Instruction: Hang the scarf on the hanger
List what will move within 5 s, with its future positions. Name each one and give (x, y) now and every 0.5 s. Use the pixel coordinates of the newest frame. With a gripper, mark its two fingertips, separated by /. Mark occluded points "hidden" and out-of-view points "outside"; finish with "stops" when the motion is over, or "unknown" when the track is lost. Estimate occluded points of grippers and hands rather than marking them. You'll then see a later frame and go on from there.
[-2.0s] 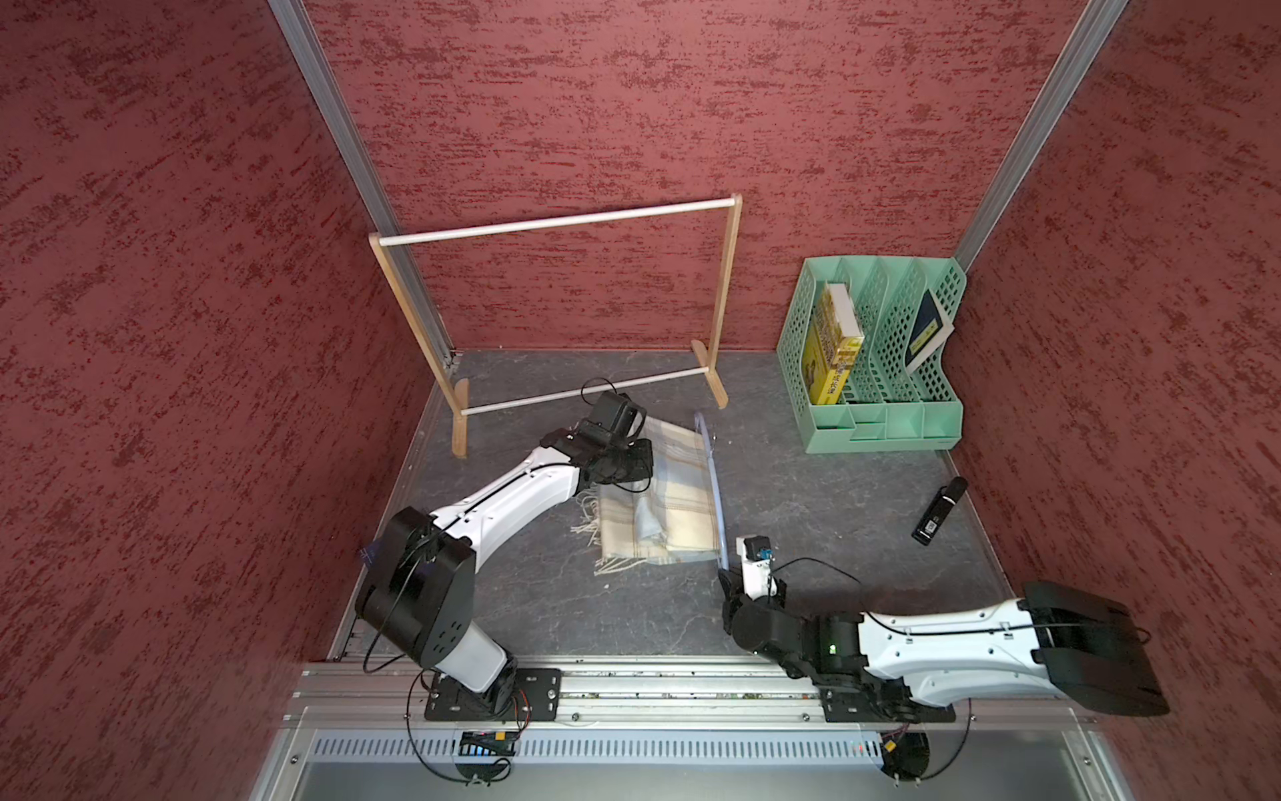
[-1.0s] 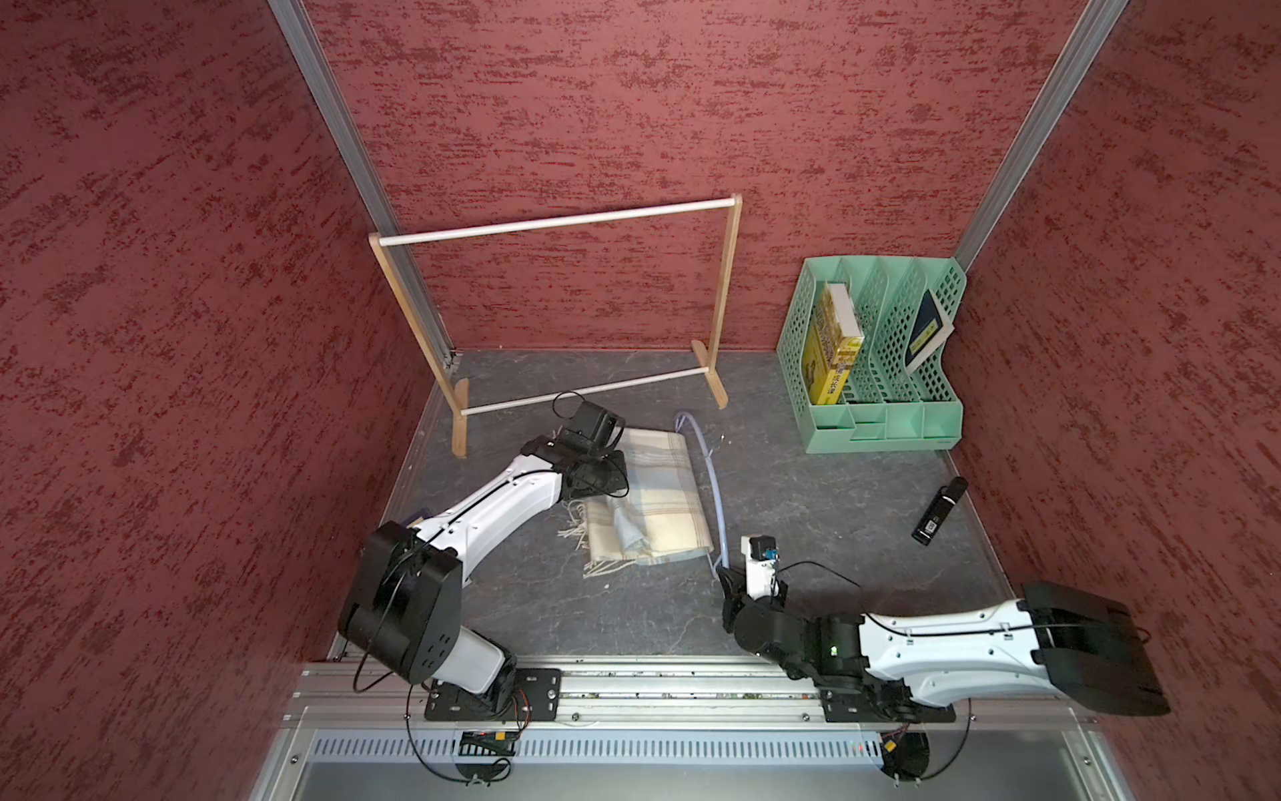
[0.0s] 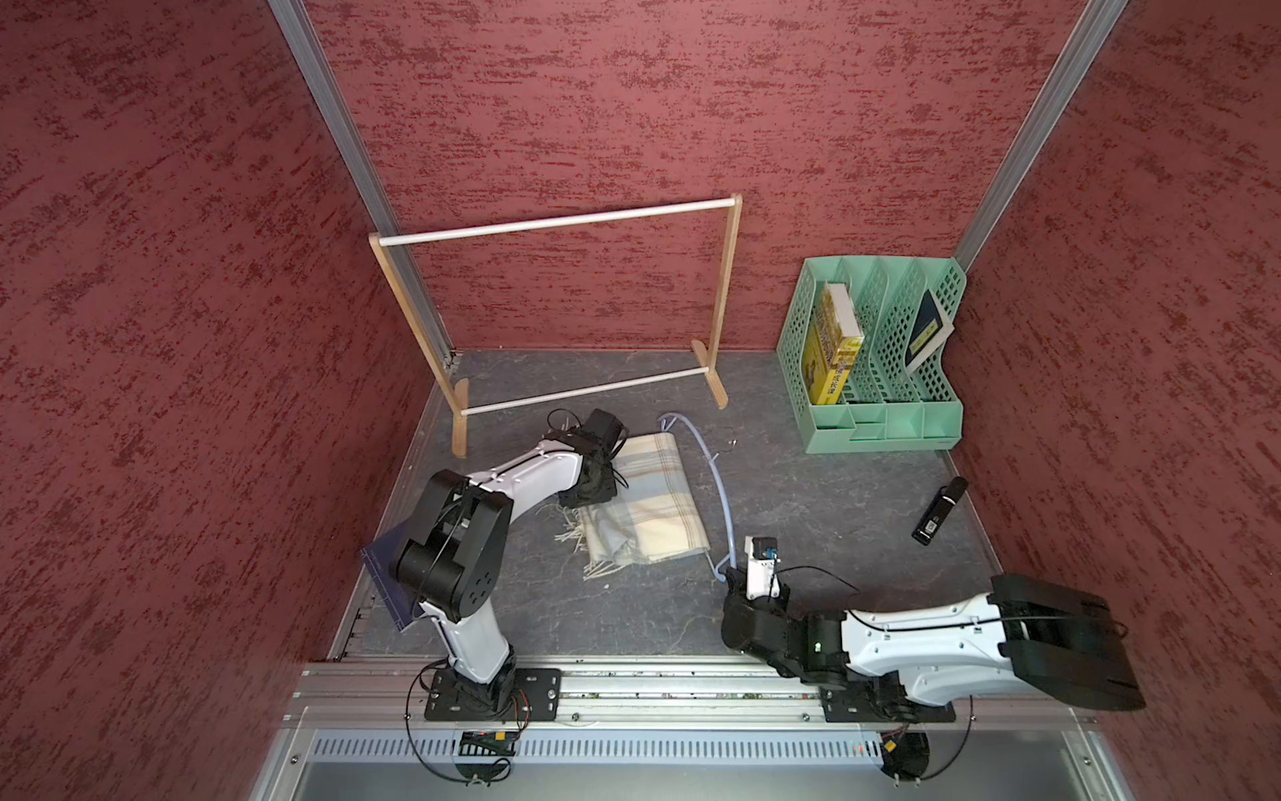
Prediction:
robot's left gripper: (583, 498)/(599, 494) (621, 437)/(663, 428) (677, 450)/(702, 433) (696, 447)/(711, 435) (709, 438)/(712, 435) stops
robot's right gripper: (730, 571)/(734, 570) (728, 571)/(733, 570) (726, 570)/(731, 569) (727, 570)/(732, 569) (727, 572)/(731, 571) (722, 577)/(737, 573) (697, 578)/(715, 571) (688, 574)/(709, 567) (694, 566)/(716, 562) (685, 569)/(703, 565) (685, 567)/(695, 564)

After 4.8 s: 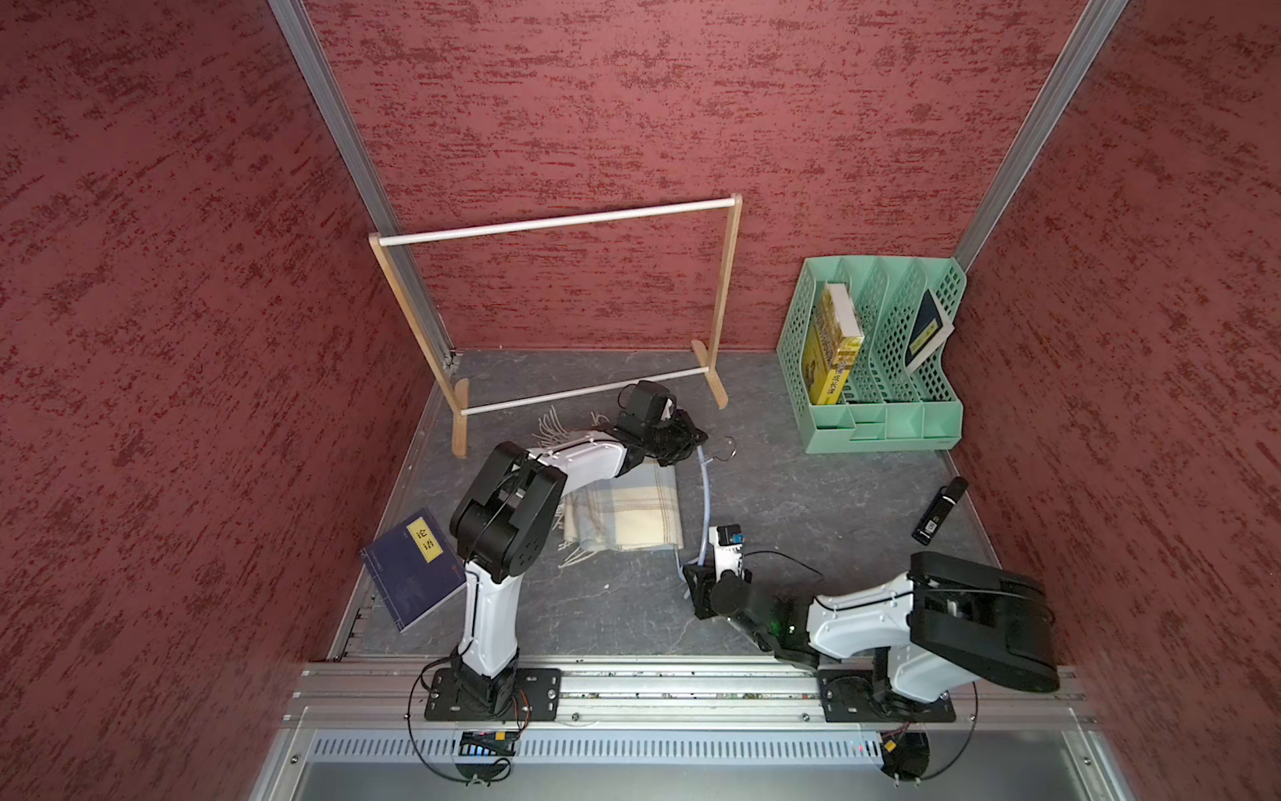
plaid fringed scarf: (621, 493) (618, 491) (618, 491) (639, 488) (660, 486) (673, 485) (673, 485) (671, 484) (667, 483) (660, 480) (655, 479)
light blue hanger: (699, 505) (695, 499) (691, 499) (711, 495) (731, 491) (743, 489) (743, 489) (741, 488) (737, 487) (727, 484) (727, 483)
robot's left gripper: (705, 438)/(706, 437) (699, 434)/(701, 432) (692, 441)/(709, 425) (659, 443)/(697, 424) (605, 489)/(644, 471) (613, 489)/(645, 475) (633, 486)/(662, 475) (644, 476)/(648, 475) (637, 468)/(638, 468) (618, 463)/(619, 463) (613, 472)/(613, 472)
robot's right gripper: (685, 567)/(697, 565) (686, 562)/(691, 561) (685, 559)/(689, 558) (691, 557)/(695, 556) (712, 558)/(717, 558) (739, 563)/(744, 563) (735, 563)/(740, 563) (735, 563)/(740, 562) (734, 562)/(739, 561) (723, 562)/(727, 561) (720, 556)/(724, 557)

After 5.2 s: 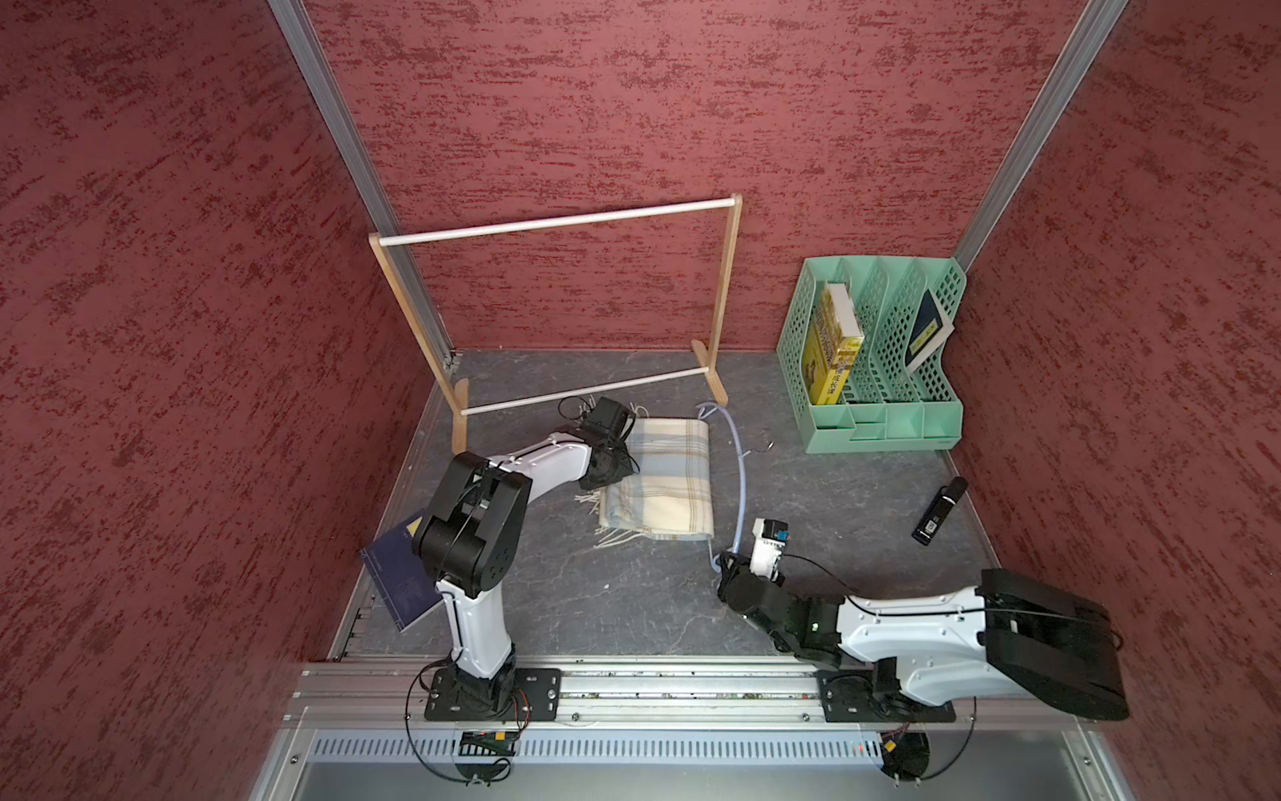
plaid fringed scarf: (654, 479) (660, 473) (659, 465) (654, 455) (654, 447) (645, 427) (646, 394) (631, 374) (606, 358) (582, 346) (573, 346)
light blue hanger: (731, 483) (737, 465) (721, 441) (699, 421) (689, 415) (665, 389) (664, 359) (643, 333) (613, 311) (586, 295) (577, 294)
robot's left gripper: (613, 473)/(614, 473) (616, 473)/(617, 473) (620, 471)/(620, 471) (620, 462)/(621, 462) (625, 461)/(625, 461) (628, 455)/(628, 455) (598, 440)/(635, 426) (552, 407)/(603, 391) (531, 422)/(583, 405) (516, 421)/(567, 402) (513, 421)/(564, 401)
robot's right gripper: (723, 554)/(728, 554) (736, 535)/(741, 536) (727, 506)/(732, 506) (706, 467)/(712, 467) (697, 463)/(703, 462) (684, 447)/(689, 445) (686, 422)/(692, 420) (676, 383)/(682, 382) (647, 351)/(652, 350) (623, 327)/(629, 325) (617, 323)/(622, 322)

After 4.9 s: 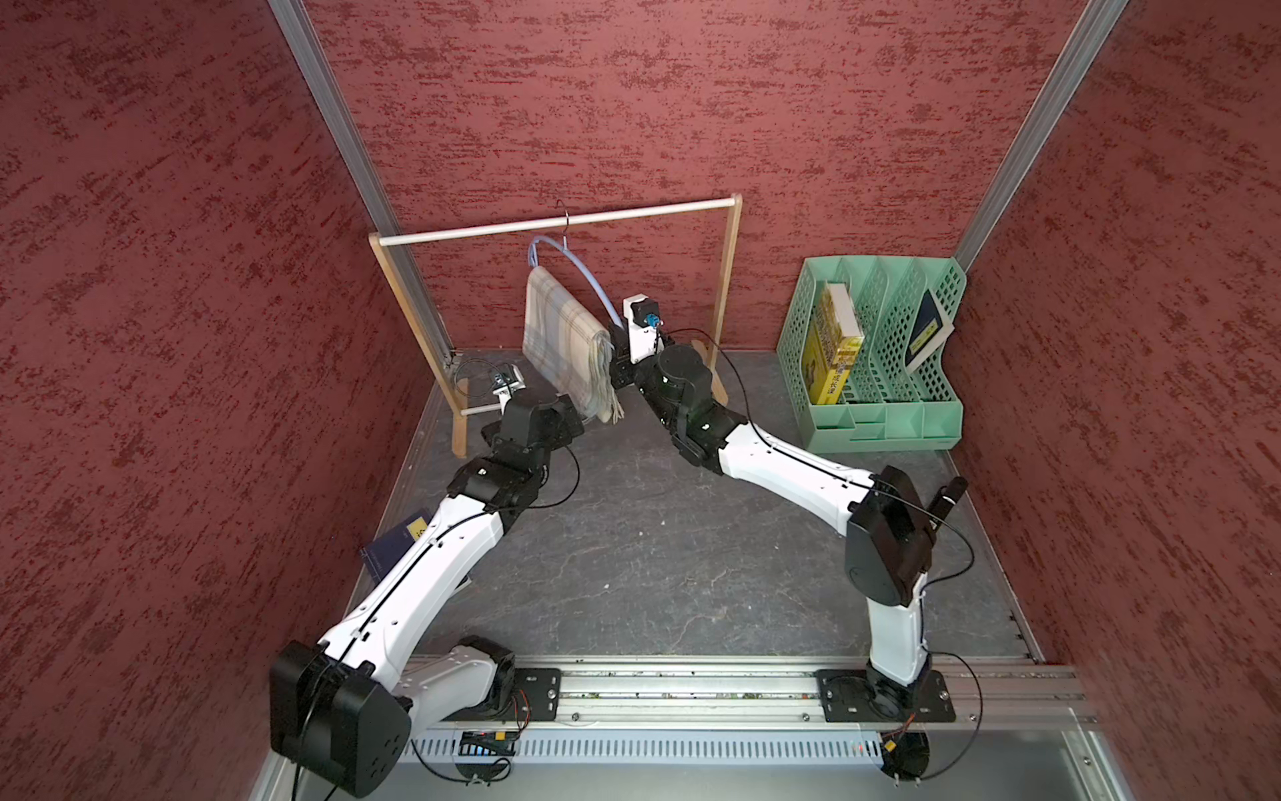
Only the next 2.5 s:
robot's left gripper: (512, 421)/(564, 401) (516, 419)/(567, 400) (509, 420)/(563, 408) (477, 444)/(526, 434) (482, 444)/(531, 438) (501, 449)/(548, 445)
robot's right gripper: (617, 319)/(622, 317) (610, 333)/(632, 327) (695, 440)/(742, 426) (833, 429)/(884, 435) (824, 453)/(871, 456) (820, 448)/(867, 450)

